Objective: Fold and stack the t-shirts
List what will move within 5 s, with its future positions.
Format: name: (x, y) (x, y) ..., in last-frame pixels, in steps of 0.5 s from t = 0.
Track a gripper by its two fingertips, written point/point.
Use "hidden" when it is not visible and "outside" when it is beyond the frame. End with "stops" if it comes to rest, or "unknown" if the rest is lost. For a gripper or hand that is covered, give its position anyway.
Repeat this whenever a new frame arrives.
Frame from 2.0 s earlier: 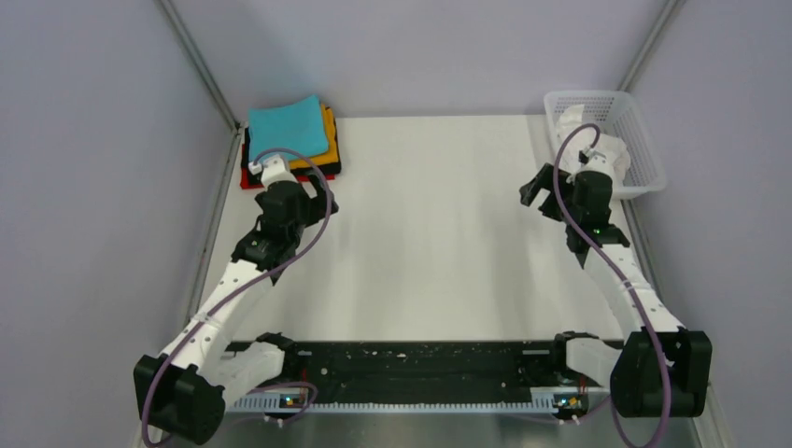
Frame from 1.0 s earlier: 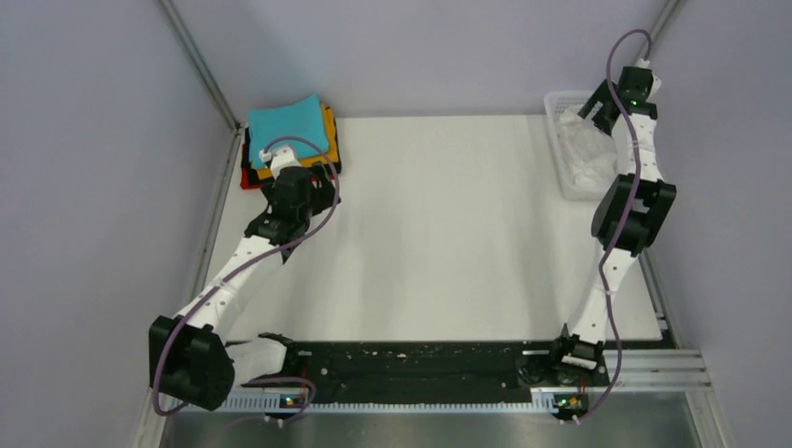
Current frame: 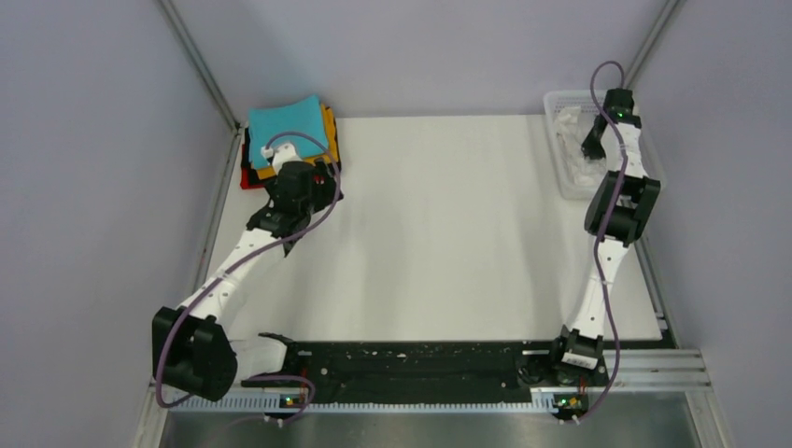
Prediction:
white t-shirt: (592, 149) (561, 118) (436, 112) (412, 227) (411, 240) (411, 240) (411, 240) (416, 231) (441, 183) (461, 127) (438, 187)
robot's left gripper: (302, 200)/(334, 185) (301, 197)/(334, 184) (292, 203)/(324, 189) (290, 231)/(321, 213) (319, 239)/(347, 223) (349, 229)/(369, 219) (363, 218)/(363, 218) (357, 207)/(357, 207) (331, 126)/(331, 126) (297, 68)/(297, 68) (322, 130)/(322, 130)
robot's right gripper: (586, 157)/(587, 157) (577, 53)/(578, 54) (448, 42)/(449, 41) (481, 197)/(514, 197) (428, 209)/(456, 192) (441, 223)/(472, 210) (448, 255)/(477, 250) (452, 257)/(453, 257) (498, 147)/(499, 147) (538, 86)/(539, 86) (492, 135)/(495, 134)

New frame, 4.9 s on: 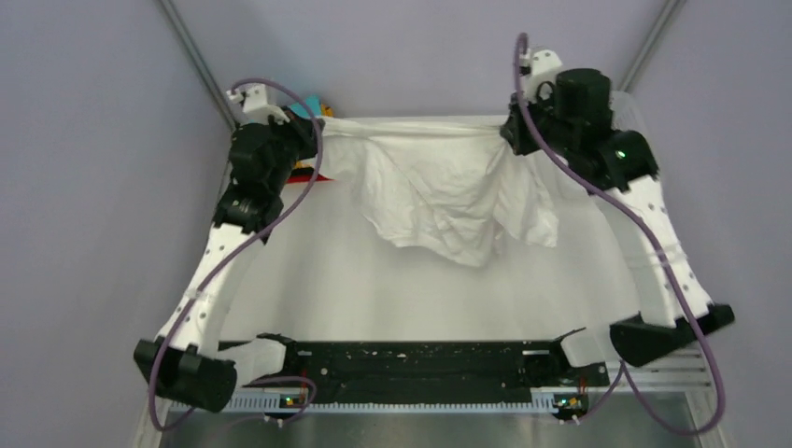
white t-shirt: (441, 181) (421, 226) (418, 233) (418, 233) (415, 235) (415, 210) (420, 106) (415, 151) (415, 211) (415, 226) (417, 224)
robot's left gripper: (319, 120)/(319, 120) (326, 202)/(326, 202) (328, 214)/(328, 214) (327, 214)/(327, 214) (321, 204)/(321, 204) (324, 168)/(324, 168) outside (338, 203)/(338, 203) (320, 276)/(350, 262) (350, 234)/(379, 222) (354, 242)/(382, 228)
robot's right gripper: (502, 130)/(503, 130) (453, 226)/(484, 214) (445, 267)/(466, 260) (450, 261)/(456, 259) (465, 229)/(466, 229) (495, 185)/(496, 185) (537, 16)/(538, 15) (516, 192)/(517, 192) (465, 259)/(500, 248) (462, 231)/(497, 234) (472, 240)/(504, 250)

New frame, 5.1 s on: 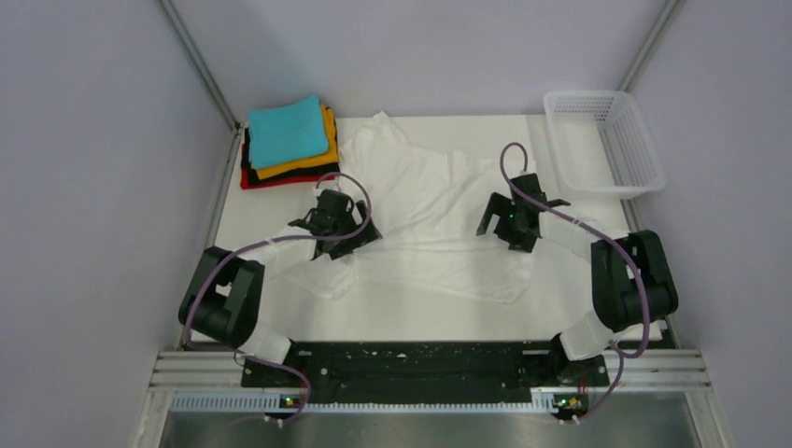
white t-shirt: (418, 223) (443, 235) (439, 236) (439, 236) (439, 236) (438, 238) (438, 239) (438, 238) (437, 235) (437, 223) (437, 213)
robot's left gripper: (353, 251)/(381, 237) (364, 306)/(396, 296) (330, 260)/(360, 245) (343, 253)/(355, 249) (338, 266)/(338, 266) (319, 305)/(335, 295) (335, 228)/(366, 211) (355, 186)/(384, 175) (355, 173)/(380, 160) (358, 150)/(380, 137) (358, 136)/(379, 122)
robot's right gripper: (480, 234)/(511, 248) (518, 249)/(547, 270) (481, 236)/(514, 245) (481, 244)/(514, 253) (483, 245)/(516, 253) (483, 243)/(516, 251) (479, 208)/(512, 214) (498, 181)/(531, 188) (494, 177)/(525, 182) (493, 152)/(523, 157) (487, 146)/(516, 149)

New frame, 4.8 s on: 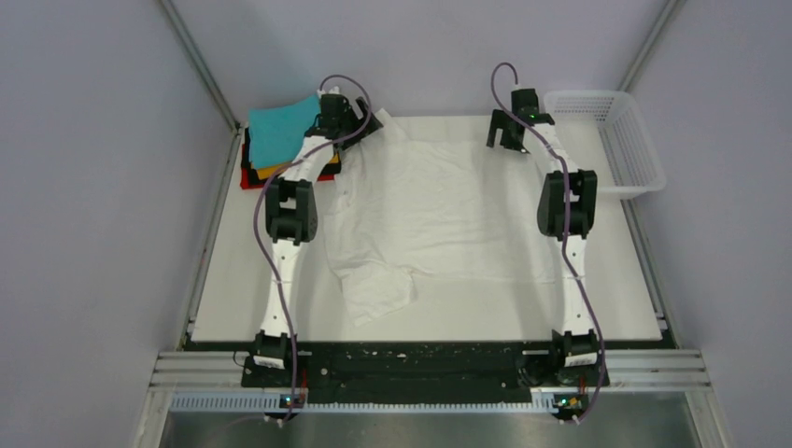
robot's left gripper: (359, 140)/(380, 126) (351, 117)/(376, 105) (352, 194)/(382, 185) (337, 304)/(370, 295) (342, 327)/(367, 321) (369, 319)/(369, 319) (361, 333)/(361, 333) (365, 333)/(365, 333) (367, 328)/(367, 328) (382, 278)/(382, 278) (384, 203)/(384, 203)
robot's right gripper: (490, 147)/(519, 151) (480, 144)/(513, 143) (530, 215)/(565, 230) (532, 243)/(565, 263) (540, 247)/(573, 269) (548, 253)/(580, 278) (546, 276)/(566, 300) (549, 286)/(555, 295) (554, 285)/(555, 285) (552, 260)/(553, 261) (550, 229)/(551, 229)

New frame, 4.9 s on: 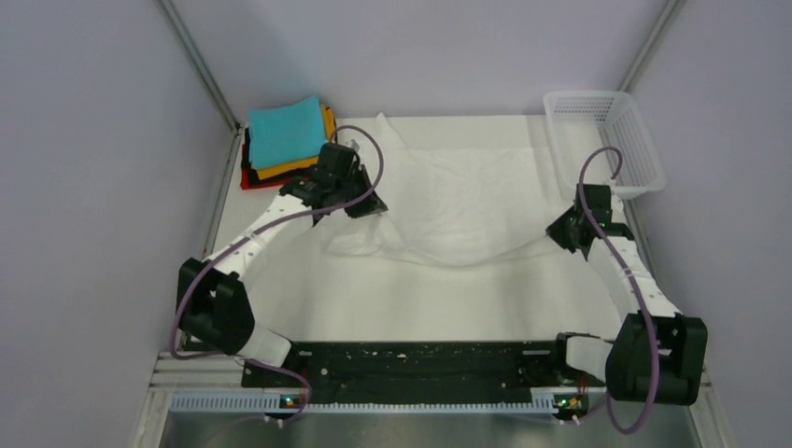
white t-shirt: (443, 202) (445, 196) (445, 193) (445, 193) (445, 196) (441, 242) (437, 259) stops
robot's left gripper: (385, 208)/(385, 208) (379, 179)/(379, 179) (378, 167)/(384, 164) (361, 187)/(389, 173) (354, 221)/(379, 205) (339, 291)/(365, 272) (341, 299)/(367, 279) (370, 277)/(398, 262) (401, 232)/(429, 221) (389, 196)/(420, 190) (348, 148)/(378, 140)
robot's right gripper: (551, 233)/(551, 234) (549, 213)/(549, 213) (546, 202)/(548, 204) (512, 193)/(540, 210) (486, 214)/(516, 224) (491, 265)/(523, 277) (483, 271)/(516, 281) (491, 259)/(525, 270) (499, 251)/(534, 263) (505, 241)/(541, 253) (516, 227)/(553, 240)

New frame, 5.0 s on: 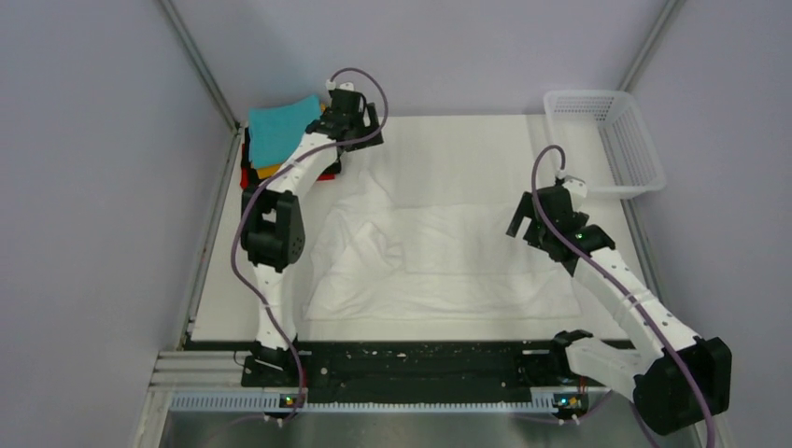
white t-shirt: (437, 260) (437, 260) (437, 260) (438, 261) (439, 262) (439, 262) (439, 262) (439, 263) (442, 266) (443, 275) (443, 280)
robot's left gripper: (348, 148)/(378, 140) (351, 167)/(376, 164) (359, 174)/(370, 173) (366, 184)/(366, 184) (367, 188)/(367, 188) (370, 195)/(370, 195) (367, 197)/(367, 197) (367, 198)/(367, 198) (365, 214)/(365, 214) (355, 229)/(355, 229) (347, 253)/(347, 253)
robot's right gripper: (516, 227)/(553, 241) (516, 226)/(552, 239) (518, 227)/(554, 240) (526, 210)/(560, 222) (516, 184)/(544, 194) (521, 192)/(547, 201) (538, 209)/(544, 212) (540, 211)/(540, 212) (537, 220)/(538, 220) (548, 225)/(548, 225) (546, 257)/(547, 258)

